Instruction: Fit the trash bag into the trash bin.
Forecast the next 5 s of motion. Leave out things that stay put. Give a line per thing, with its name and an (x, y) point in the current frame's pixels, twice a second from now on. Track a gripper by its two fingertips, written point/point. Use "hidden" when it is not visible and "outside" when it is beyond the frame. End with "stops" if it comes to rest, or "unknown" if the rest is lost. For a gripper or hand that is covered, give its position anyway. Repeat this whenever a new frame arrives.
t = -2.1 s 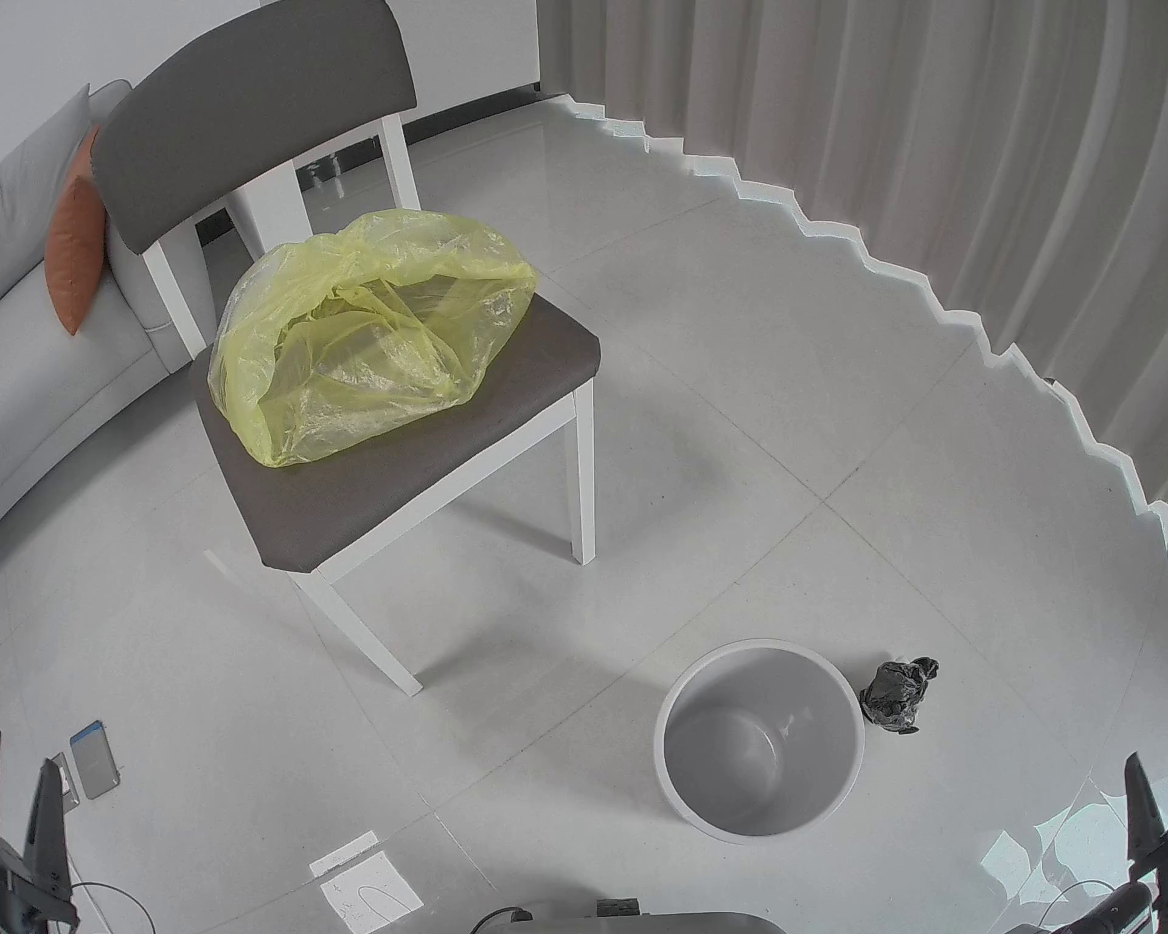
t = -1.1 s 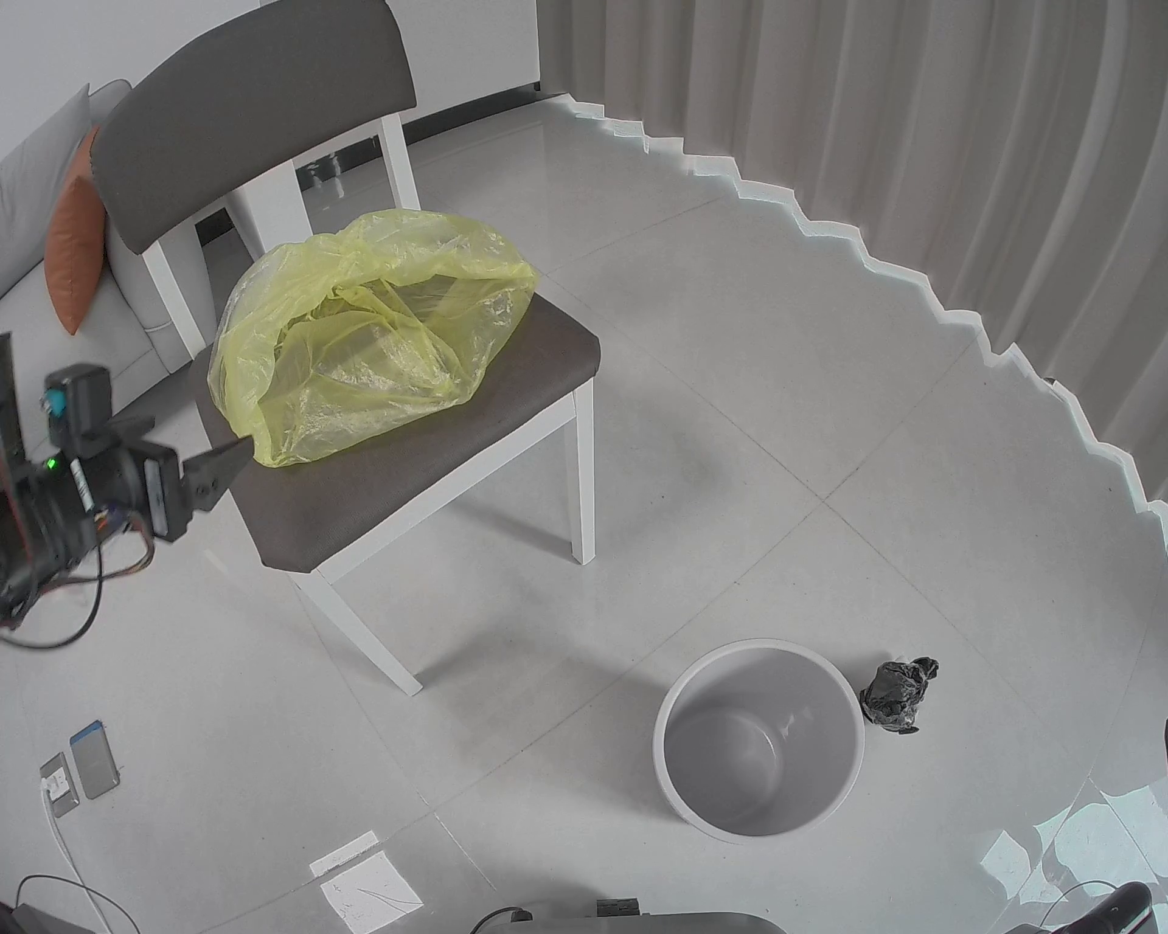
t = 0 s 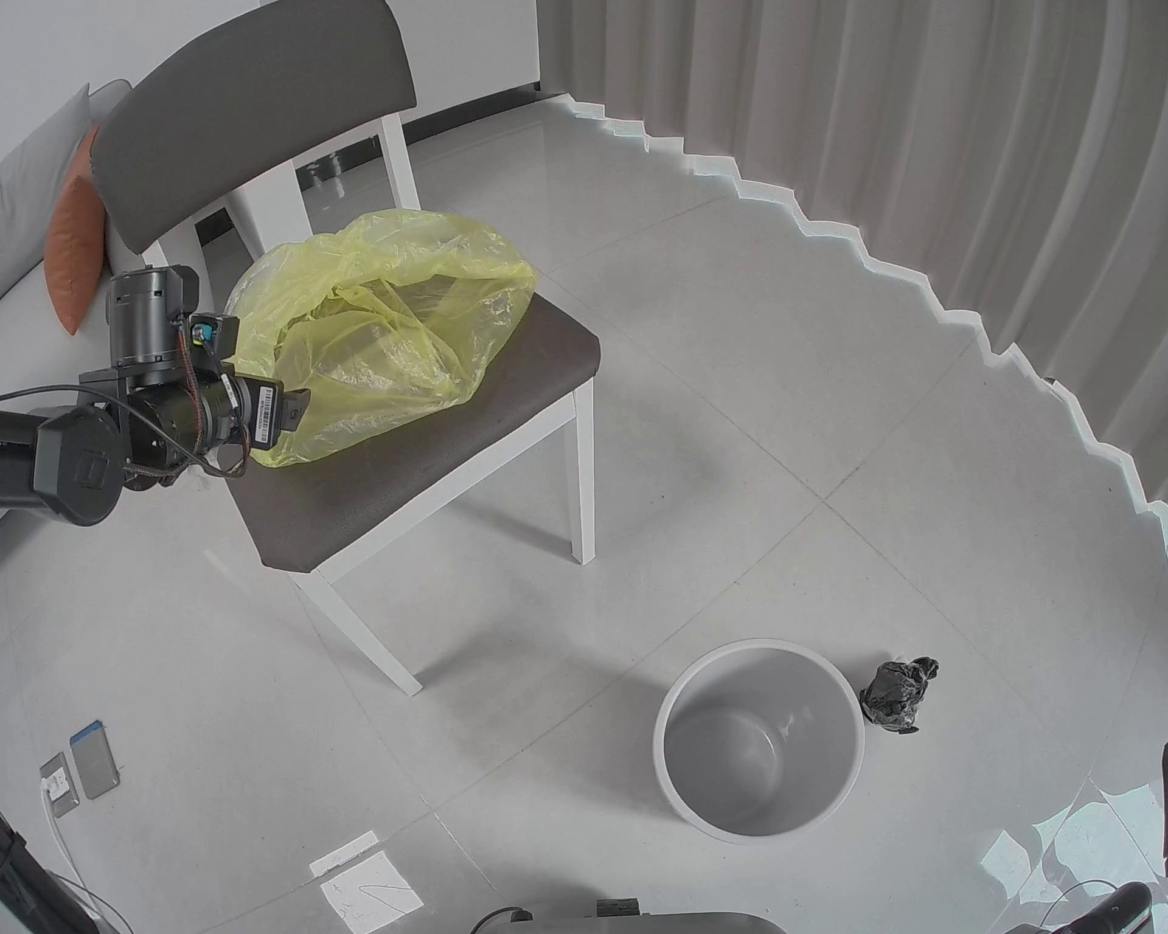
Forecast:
yellow trash bag: (367, 336) (368, 338) (374, 327) (415, 323) (494, 359) (573, 394) (623, 415) (630, 414) (637, 413) (639, 409) (649, 416)
robot's left gripper: (216, 383)/(304, 402) (237, 394)/(263, 399) (252, 377)/(256, 378) (300, 293)/(304, 296) (374, 247)/(378, 254) (437, 250)/(441, 258) (461, 239)/(465, 249) (474, 209)/(479, 219) (470, 162)/(475, 171) (476, 147)/(481, 156) (485, 154)/(490, 162)
robot's right gripper: outside outside outside outside (1073, 427)/(1113, 410) (1022, 403)/(1070, 394) (960, 464)/(1011, 449) (898, 494)/(954, 469) (897, 590)/(952, 543) (842, 572)/(903, 524) (875, 562)/(878, 560)

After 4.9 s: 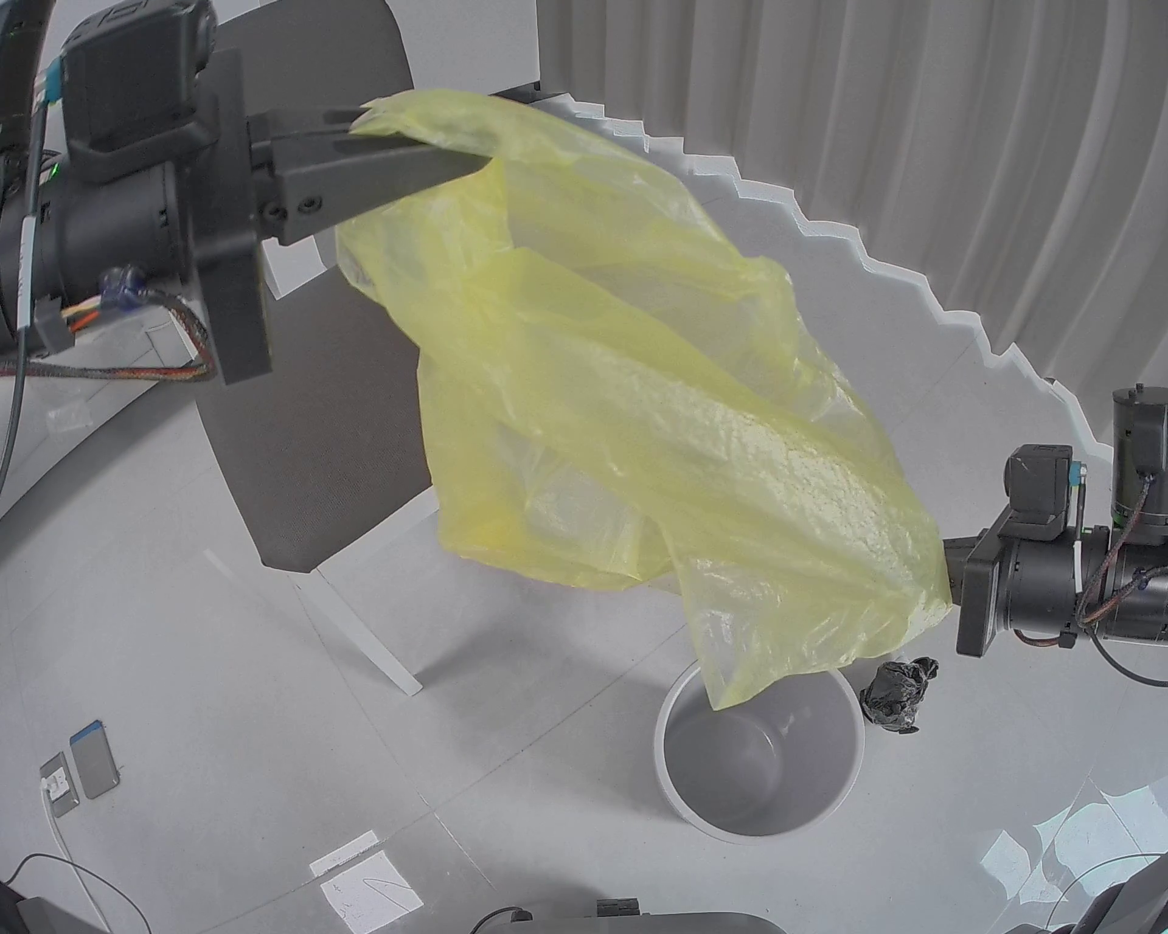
yellow trash bag: (639, 394) (690, 505) (759, 640) (823, 735) (809, 745) (794, 755) (788, 770) (788, 788) (785, 801) (785, 803) (772, 773)
robot's left gripper: (484, 146)/(489, 155) (504, 315)/(510, 321) (577, 572)/(583, 576) (674, 749)/(680, 753) (705, 783)/(710, 786) (685, 810)/(690, 813) (676, 841)/(680, 844) (681, 837)/(685, 840) (674, 851)/(678, 854) (675, 853)/(679, 855) (658, 800)/(662, 802)
robot's right gripper: (872, 557)/(877, 553) (910, 591)/(913, 588) (968, 626)/(971, 623) (977, 648)/(980, 646) (957, 668)/(960, 666) (910, 667)/(913, 665) (882, 718)/(884, 716) (891, 731)/(893, 729) (915, 742)/(918, 740) (907, 748)/(910, 746) (903, 719)/(905, 717)

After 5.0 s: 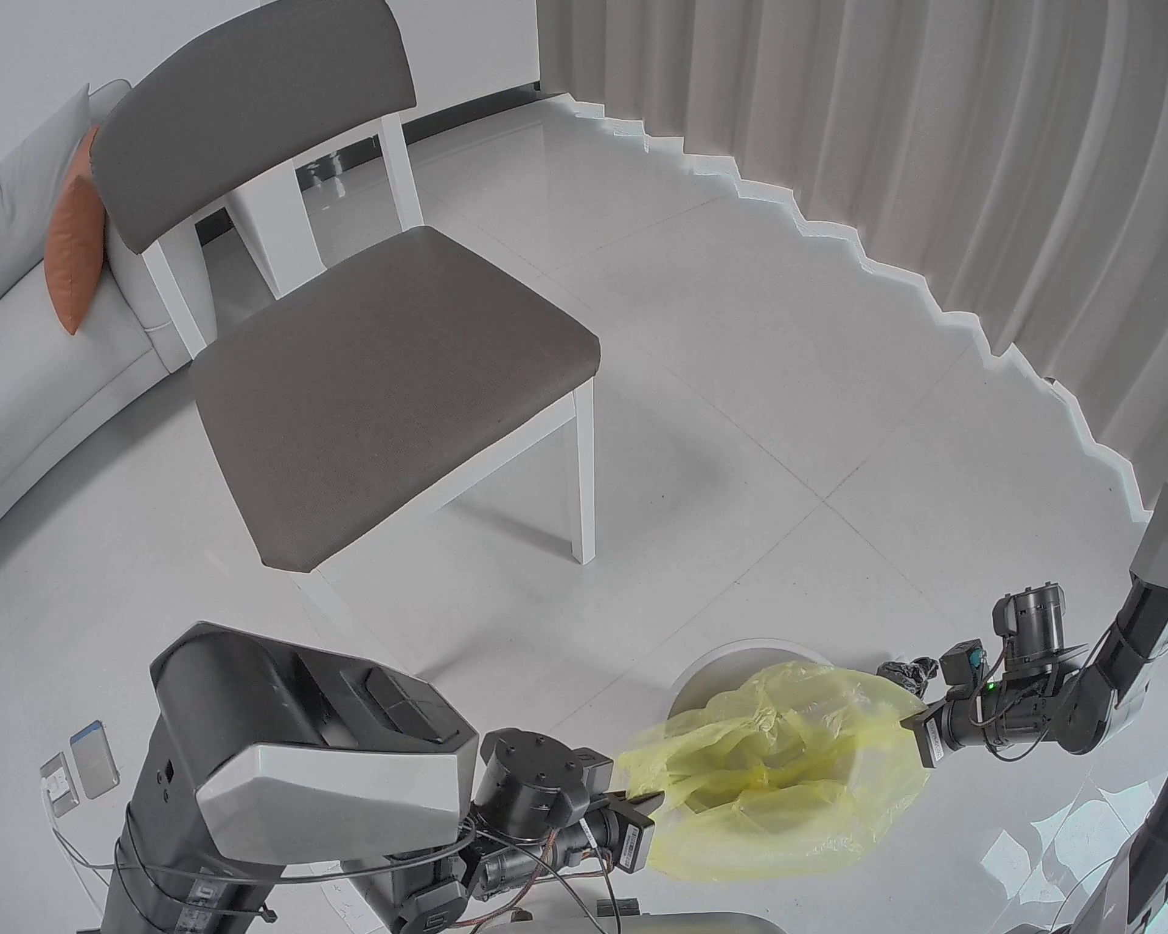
yellow trash bag: (772, 773) (777, 790) (781, 806) (782, 811) (768, 767) (763, 753) (761, 735) (766, 750) (750, 742) stops
robot's left gripper: (658, 800)/(662, 802) (648, 793)/(652, 795) (654, 845)/(658, 847) (661, 861)/(665, 863) (648, 794)/(653, 796) (645, 783)/(649, 785) (645, 756)/(649, 757) (651, 767)/(655, 769) (625, 749)/(679, 769) (564, 754)/(643, 786) (568, 704)/(648, 736)
robot's right gripper: (903, 719)/(905, 717) (919, 704)/(922, 702) (940, 747)/(943, 744) (932, 755)/(935, 753) (917, 712)/(919, 709) (911, 696)/(914, 694) (900, 678)/(903, 676) (895, 708)/(953, 668) (923, 681)/(982, 641) (910, 673)/(969, 629) (842, 649)/(902, 603)

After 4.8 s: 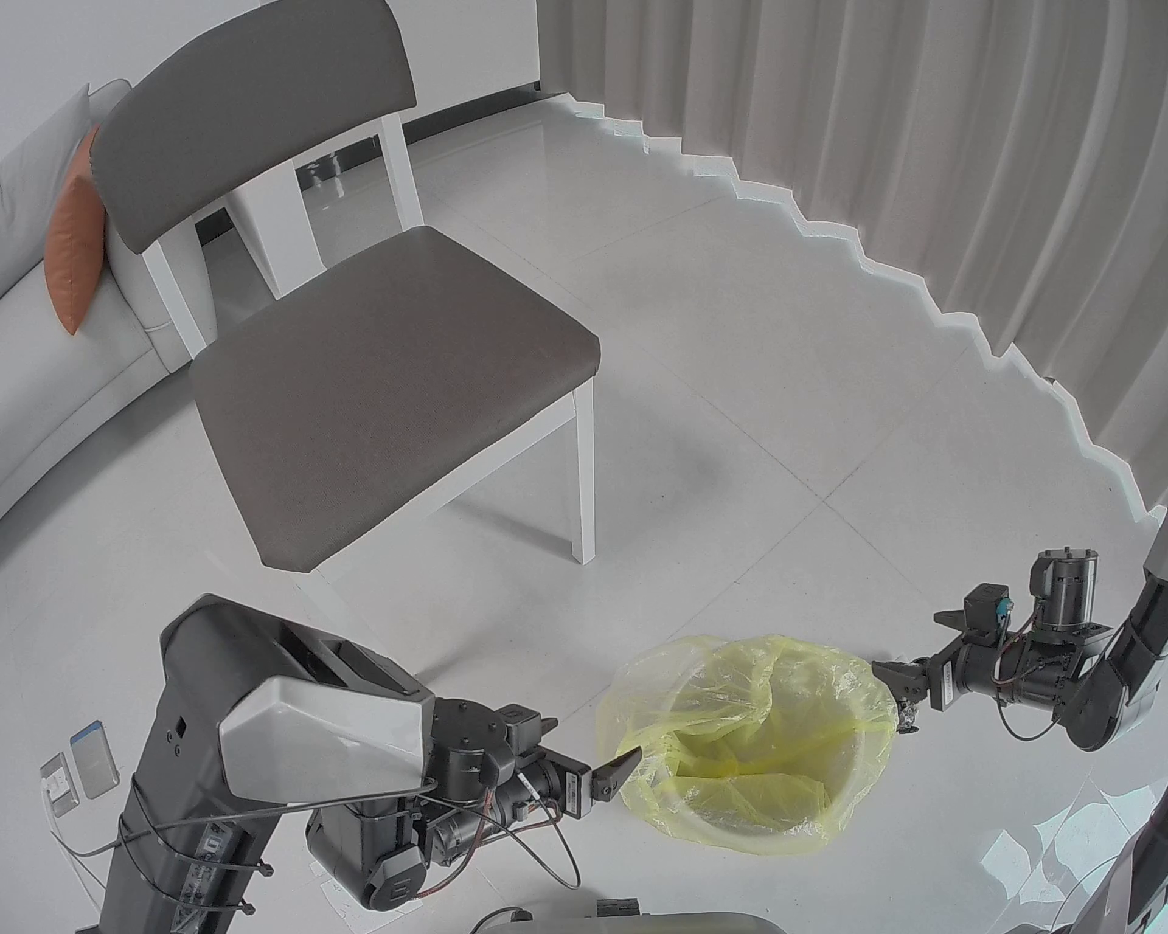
robot's left gripper: (558, 726)/(637, 757) (571, 690)/(653, 722) (567, 701)/(650, 735) (564, 705)/(647, 739) (561, 706)/(645, 740) (560, 713)/(645, 748) (561, 714)/(646, 749) (561, 716)/(646, 750) (558, 714)/(643, 749) (553, 720)/(639, 755) (550, 721)/(636, 756)
robot's right gripper: (875, 663)/(935, 619) (790, 649)/(848, 601) (767, 668)/(824, 621) (775, 663)/(805, 637) (795, 639)/(798, 637) (780, 681)/(834, 628) (809, 664)/(830, 643) (816, 648)/(819, 645) (825, 606)/(827, 603) (802, 641)/(837, 604) (782, 663)/(835, 608)

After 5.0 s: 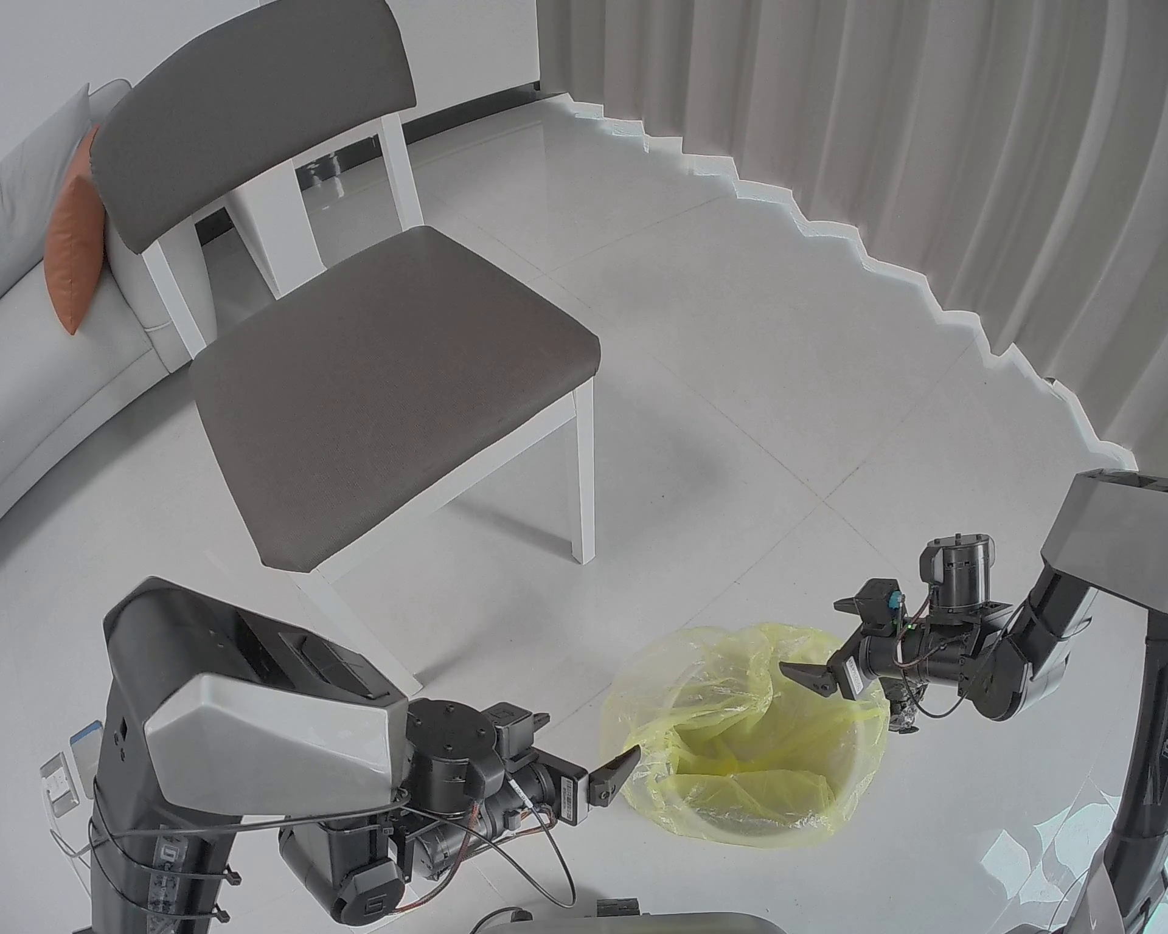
robot's left gripper: (550, 721)/(636, 756) (550, 721)/(636, 755) (548, 720)/(634, 754) (545, 718)/(632, 751) (531, 717)/(617, 747) (520, 711)/(606, 739) (497, 701)/(580, 722) (536, 670)/(618, 689) (591, 694)/(671, 720) (633, 724)/(665, 736) (643, 731)/(647, 732)
robot's right gripper: (782, 663)/(835, 608) (804, 642)/(806, 639) (812, 611)/(815, 609) (823, 593)/(826, 590) (811, 589)/(814, 587) (782, 636)/(784, 633) (807, 623)/(810, 620) (786, 644)/(833, 596) (820, 628)/(874, 573) (844, 624)/(899, 569) (859, 626)/(914, 573)

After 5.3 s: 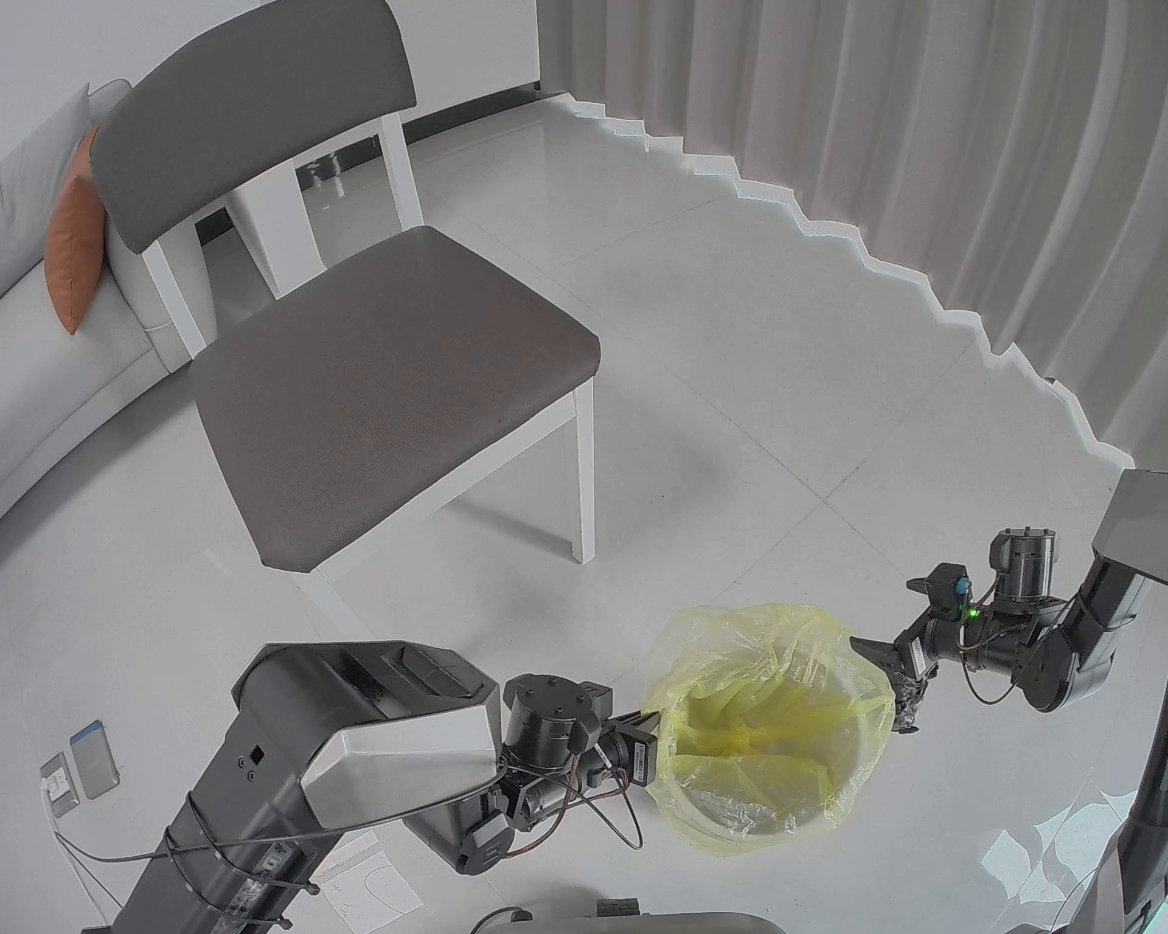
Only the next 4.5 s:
yellow trash bag: (766, 726) (765, 726) (761, 730) (753, 735) (749, 739) (749, 740) (754, 735) (763, 755) (759, 750) (755, 745)
gray trash bin: (759, 739) (759, 739) (759, 739) (759, 739) (759, 739) (760, 739) (761, 739) (776, 764) (770, 756) (763, 748)
robot's left gripper: (653, 717)/(657, 719) (651, 714)/(655, 715) (643, 709)/(647, 710) (644, 705)/(648, 706) (635, 710)/(638, 712) (652, 716)/(655, 718) (658, 707)/(662, 709) (623, 698)/(685, 724) (592, 688)/(664, 716) (585, 668)/(658, 694)
robot's right gripper: (853, 638)/(908, 587) (845, 657)/(883, 620) (850, 645)/(853, 642) (834, 664)/(836, 662) (835, 672)/(837, 669) (835, 670)/(837, 668) (835, 669)/(837, 667) (831, 680)/(865, 648) (850, 680)/(900, 633) (862, 656)/(913, 609)

